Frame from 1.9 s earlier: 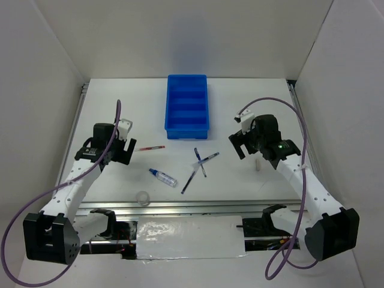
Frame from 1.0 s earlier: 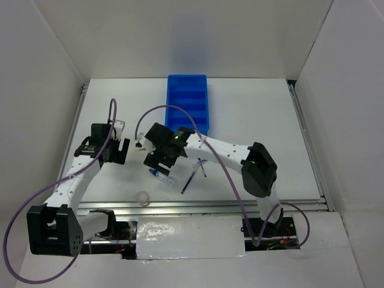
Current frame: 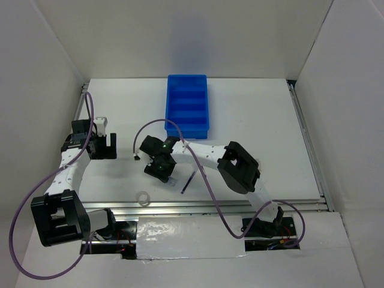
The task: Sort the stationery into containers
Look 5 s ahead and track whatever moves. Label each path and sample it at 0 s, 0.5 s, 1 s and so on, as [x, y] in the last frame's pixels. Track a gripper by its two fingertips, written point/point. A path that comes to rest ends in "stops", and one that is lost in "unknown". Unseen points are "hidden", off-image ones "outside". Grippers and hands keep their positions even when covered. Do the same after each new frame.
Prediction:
clear bottle with blue cap: [163, 177] [164, 176] hidden hidden hidden hidden hidden [191, 87] stops
robot's left gripper: [96, 155]/[115, 155] [96, 155]/[115, 155] [96, 153]/[116, 153] [100, 147]/[119, 147] [104, 146]/[123, 147] [105, 146]/[124, 147] [107, 146]/[125, 147] [119, 139]/[134, 149] [136, 133]/[143, 142] [144, 145]/[146, 151] [144, 149]/[144, 151]
robot's right gripper: [164, 182]/[168, 173] [165, 181]/[168, 175] [171, 149]/[173, 141] [199, 84]/[201, 77] [190, 85]/[190, 78] [193, 87]/[193, 81] [192, 85]/[193, 74] [203, 84]/[215, 65] [230, 125]/[246, 113] [236, 123]/[253, 114] [236, 123]/[253, 114]

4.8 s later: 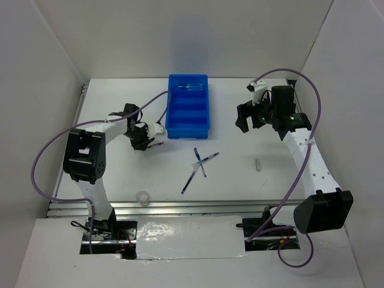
blue pen with clear cap: [206, 160] [206, 160] [206, 160] [206, 160] [206, 160] [206, 160] [206, 160] [206, 160] [206, 160] [206, 159] [209, 148]
robot's left gripper: [145, 148]/[145, 150] [132, 138]/[132, 140] [169, 91]/[170, 93] [184, 88]/[184, 89] [186, 95]/[187, 97] [187, 93]/[187, 98] [198, 95]/[202, 106] [200, 142]/[205, 154] [203, 151]/[208, 161] [204, 155]/[207, 161] [209, 154]/[209, 155]
robot's right gripper: [236, 123]/[253, 114] [236, 127]/[252, 117] [235, 128]/[251, 119] [236, 131]/[252, 123] [237, 132]/[252, 125] [236, 133]/[251, 126] [237, 132]/[252, 126] [238, 134]/[254, 129] [238, 137]/[254, 132] stops

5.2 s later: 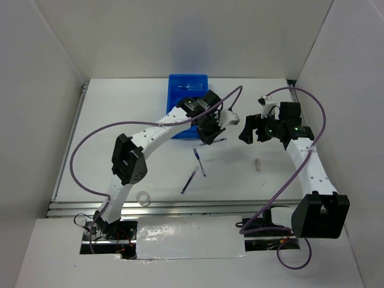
blue pen with clear cap: [211, 142] hidden hidden hidden hidden [190, 100] hidden [190, 100] stops
robot's left gripper: [210, 142]/[210, 143] [176, 86]/[177, 87] [186, 91]/[186, 92] [189, 91]/[189, 93] [189, 88]/[190, 94] [188, 87]/[188, 91] [196, 138]/[192, 143] [201, 159]/[197, 161] [204, 161]/[199, 164] [202, 160]/[199, 162] [203, 158]/[202, 159]
robot's right gripper: [240, 137]/[255, 132] [239, 137]/[255, 133] [238, 138]/[254, 134] [238, 138]/[253, 135] [238, 138]/[253, 135] [239, 136]/[254, 132] [242, 137]/[258, 133] [248, 136]/[264, 134] [250, 138]/[267, 136] stops

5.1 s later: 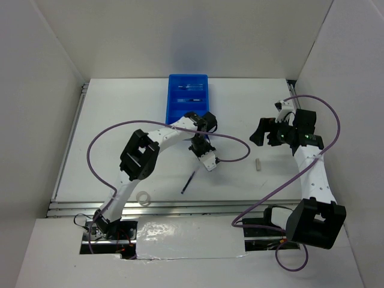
slim blue ballpoint pen: hidden [209, 149] hidden hidden hidden hidden hidden [190, 101] stops
robot's left gripper: [203, 158]/[202, 158] [206, 144]/[206, 145] [190, 91]/[191, 92] [193, 91]/[193, 92] [191, 94]/[191, 96] [188, 92]/[188, 99] [187, 87]/[189, 93] [184, 146]/[187, 149] [185, 173]/[189, 176] [186, 180]/[192, 184] [187, 183]/[189, 184]
robot's right gripper: [250, 138]/[267, 136] [250, 136]/[266, 135] [248, 136]/[264, 135] [248, 137]/[264, 136] [248, 137]/[264, 137] [248, 138]/[263, 137] [248, 137]/[263, 136] [245, 136]/[259, 136] stops

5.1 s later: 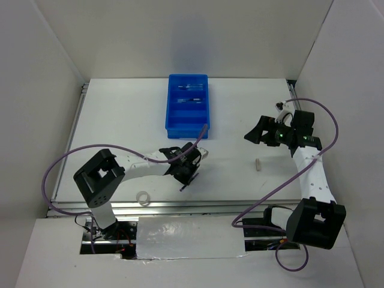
dark pen with clear cap: [191, 180] [195, 146] [197, 127] [197, 124] [198, 118] [201, 84] hidden hidden hidden hidden [191, 100]
robot's left gripper: [188, 183]/[188, 183] [194, 144]/[194, 144] [196, 131]/[196, 131] [196, 130]/[196, 130] [197, 130]/[197, 130] [163, 113]/[177, 115] [130, 126]/[147, 126] [133, 135]/[148, 135] [132, 135]/[147, 135] [133, 136]/[147, 136] [138, 166]/[142, 175]
robot's right gripper: [245, 136]/[259, 138] [237, 128]/[243, 128] [211, 116]/[211, 116] [197, 121]/[197, 119] [195, 122]/[195, 122] [199, 77]/[199, 77] [193, 97]/[193, 96] [192, 88]/[192, 88] [191, 101]/[191, 98] [190, 101]/[190, 96] [228, 86]/[233, 81]

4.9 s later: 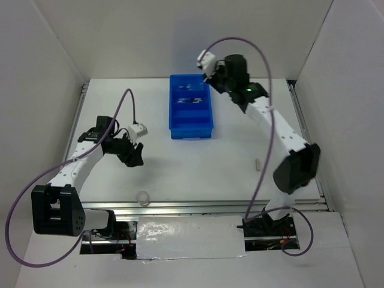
clear tape roll: [143, 198] [143, 198] [143, 198] [148, 183] [177, 113] [184, 110] [187, 102] [187, 110] [187, 113] stops
small beige eraser: [258, 164] [258, 164] [258, 164] [258, 164] [258, 164] [258, 164] [258, 164] [258, 164] [258, 164] [258, 164] [246, 119]
robot's left gripper: [137, 156]/[143, 163] [139, 187]/[140, 199] [141, 183]/[142, 194] [142, 189]/[142, 192] [174, 108]/[175, 109] [180, 109]/[181, 110] [183, 98]/[184, 99] [183, 100]/[189, 105] [177, 92]/[189, 101] [154, 88]/[171, 96] [129, 102]/[146, 105]
robot's right gripper: [213, 82]/[216, 76] [249, 142]/[255, 139] [253, 140]/[259, 139] [252, 140]/[259, 139] [252, 146]/[258, 145] [255, 146]/[261, 145] [255, 147]/[261, 146] [254, 149]/[262, 149] [255, 156]/[261, 156] [255, 165]/[262, 165] [249, 128]/[251, 127]

